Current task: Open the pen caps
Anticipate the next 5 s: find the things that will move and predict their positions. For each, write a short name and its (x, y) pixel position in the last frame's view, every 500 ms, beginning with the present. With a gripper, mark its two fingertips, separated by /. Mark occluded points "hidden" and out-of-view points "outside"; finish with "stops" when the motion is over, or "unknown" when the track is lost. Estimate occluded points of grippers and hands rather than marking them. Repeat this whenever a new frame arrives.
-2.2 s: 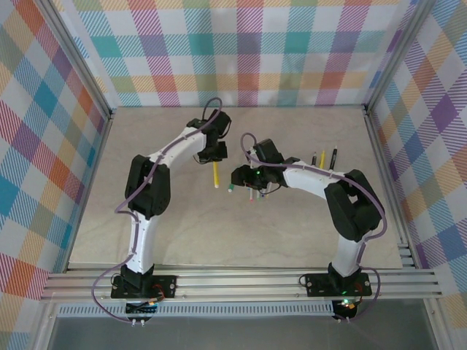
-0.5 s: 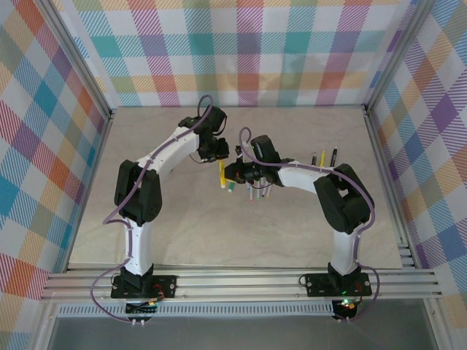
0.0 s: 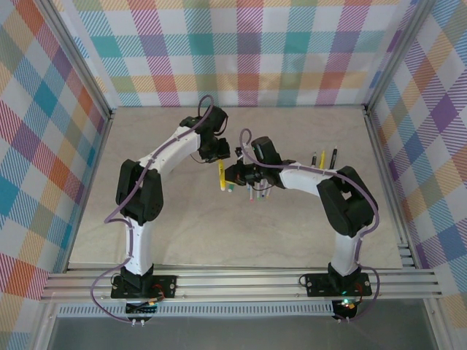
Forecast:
yellow highlighter: (222, 175) (220, 176) (221, 176) (222, 175) (220, 174) (218, 174) (221, 176) (258, 175) (298, 165) (304, 167) hidden
robot's left gripper: (225, 155)/(231, 154) (226, 155)/(229, 154) (226, 157)/(229, 156) (228, 154)/(231, 154) (226, 151)/(229, 151) (224, 152)/(228, 151) (223, 153)/(226, 152) (212, 145)/(215, 145) (187, 161)/(189, 161) (184, 162)/(190, 162) (188, 147)/(197, 146)
robot's right gripper: (222, 176)/(223, 176) (221, 177)/(221, 177) (220, 177)/(223, 178) (220, 175)/(221, 175) (218, 172)/(219, 172) (219, 171)/(219, 171) (222, 176)/(223, 176) (259, 174)/(260, 174) (300, 165)/(301, 166) (307, 167)/(312, 167) (304, 153)/(314, 154)

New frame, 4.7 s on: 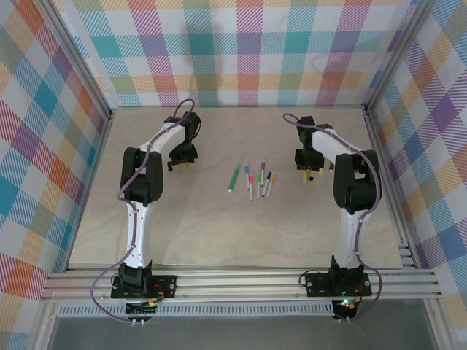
green highlighter: (234, 178) (234, 178) (234, 178) (234, 178) (233, 178) (232, 179) (233, 173) (239, 174) (236, 176) (245, 195) (271, 181)
robot's left gripper: (183, 161)/(191, 161) (207, 143)/(217, 143) (233, 160)/(242, 161) (237, 164)/(246, 165) (239, 164)/(244, 164) (237, 164)/(237, 164) (242, 154)/(242, 154) (244, 156)/(244, 156) (240, 158)/(247, 157) (238, 153)/(240, 152) (216, 158)/(218, 158)
robot's right gripper: (307, 167)/(314, 167) (296, 162)/(308, 163) (287, 171)/(299, 174) (287, 171)/(299, 174) (284, 170)/(295, 173) (260, 176)/(270, 178) (237, 174)/(248, 176) (237, 174)/(237, 175) (234, 175)/(236, 176) (243, 194)/(244, 194) (280, 177)/(282, 178)

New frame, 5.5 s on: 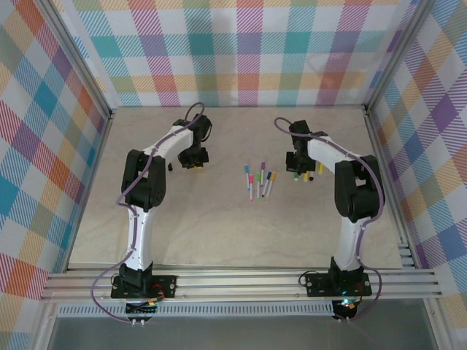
robot's left gripper: (199, 164)/(202, 164) (196, 166)/(203, 166) (206, 148)/(213, 148) (236, 165)/(242, 166) (242, 169)/(248, 170) (248, 163)/(256, 164) (248, 167)/(255, 168) (248, 167)/(249, 167) (240, 163)/(241, 163) (247, 166)/(247, 166) (247, 163)/(247, 163)
robot's right gripper: (298, 168)/(300, 168) (304, 171)/(311, 170) (282, 169)/(295, 169) (267, 183)/(278, 186) (268, 183)/(278, 186) (268, 183)/(278, 185) (268, 184)/(278, 186) (266, 185)/(276, 187) (247, 181)/(255, 184) (233, 175)/(240, 179) (236, 176)/(242, 179)

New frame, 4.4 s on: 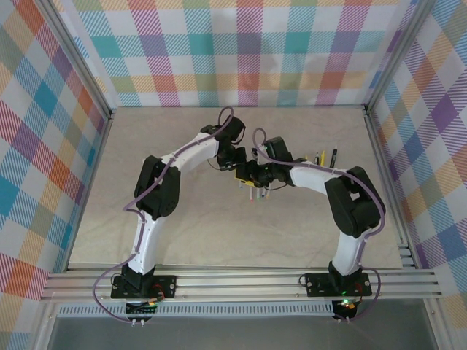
white pen with blue end: (239, 175) (240, 175) (240, 176) (241, 174) (241, 174) (241, 174) (246, 175) (269, 177) (288, 177) (298, 178) hidden
blue pen cap: hidden hidden hidden hidden hidden hidden (238, 165) (224, 160) (208, 165) (202, 170) hidden
robot's left gripper: (246, 165)/(247, 165) (247, 163)/(247, 163) (246, 164)/(246, 164) (247, 162)/(247, 162) (246, 161)/(247, 161) (242, 164)/(250, 163) (247, 161)/(248, 161) (228, 138)/(230, 137) (210, 165)/(211, 165) (205, 166)/(209, 166) (206, 155)/(210, 155)
robot's right gripper: (235, 175)/(243, 178) (234, 175)/(241, 178) (239, 176)/(246, 179) (239, 177)/(246, 180) (239, 176)/(240, 177) (239, 178)/(239, 178) (240, 179)/(240, 179) (259, 204)/(260, 204) (288, 174)/(289, 174) (299, 181)/(305, 180) (298, 172)/(306, 171)

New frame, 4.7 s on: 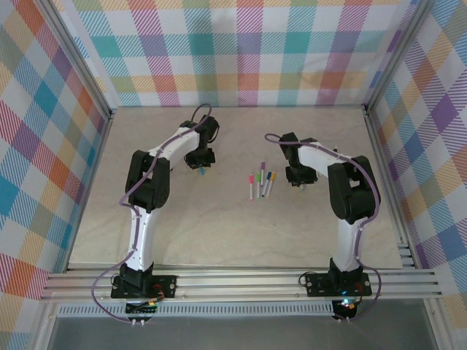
white pen with pink end: (251, 187) (251, 187) (251, 187) (251, 187) (250, 188) (250, 188) (242, 184) (238, 176) (246, 171) (245, 173) (246, 176)
pink pen cap: (251, 179) (251, 179) (251, 179) (251, 179) (250, 179) (248, 179) (242, 175) (238, 167) (246, 162) (245, 163) (245, 166)
robot's left gripper: (205, 164)/(210, 164) (217, 153)/(222, 153) (248, 163)/(259, 164) (249, 171)/(259, 173) (253, 175)/(263, 176) (253, 177)/(259, 178) (252, 176)/(253, 176) (246, 157)/(247, 157) (252, 157)/(253, 157) (249, 158)/(254, 158) (246, 161)/(253, 160)
robot's right gripper: (302, 181)/(310, 180) (284, 169)/(295, 170) (277, 179)/(287, 181) (277, 178)/(286, 181) (277, 179)/(286, 182) (276, 181)/(285, 183) (273, 182)/(280, 184) (251, 178)/(260, 182) (241, 174)/(247, 178) (242, 174)/(243, 174) (242, 177)/(242, 178)

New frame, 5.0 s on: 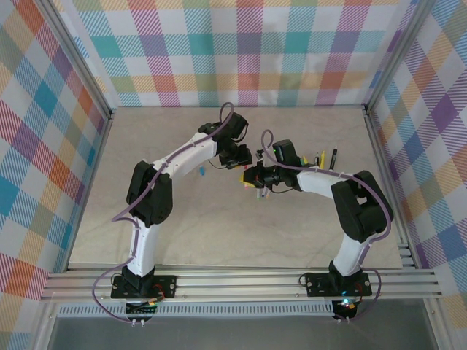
white pen with pink end: (246, 176) (255, 186) (264, 195) (276, 193) (290, 177) (294, 178) (299, 179) hidden hidden hidden hidden
pink pen cap: (245, 166) (239, 163) (232, 160) (222, 161) (209, 169) (208, 169) (207, 170) (207, 170) hidden hidden hidden
robot's left gripper: (246, 161)/(253, 160) (249, 160)/(249, 160) (238, 149)/(239, 149) (225, 165)/(227, 165) (213, 165)/(215, 165) (211, 163)/(216, 163) (212, 161)/(217, 161) (238, 158)/(246, 157) (257, 171)/(264, 171) (261, 176)/(268, 176) (260, 178)/(267, 178)
robot's right gripper: (242, 177)/(242, 178) (239, 178)/(239, 178) (247, 222)/(247, 222) (277, 185)/(278, 186) (292, 179)/(293, 179) (295, 179)/(301, 179) (303, 176)/(309, 175) (283, 183)/(294, 185) (280, 186)/(291, 188) stops

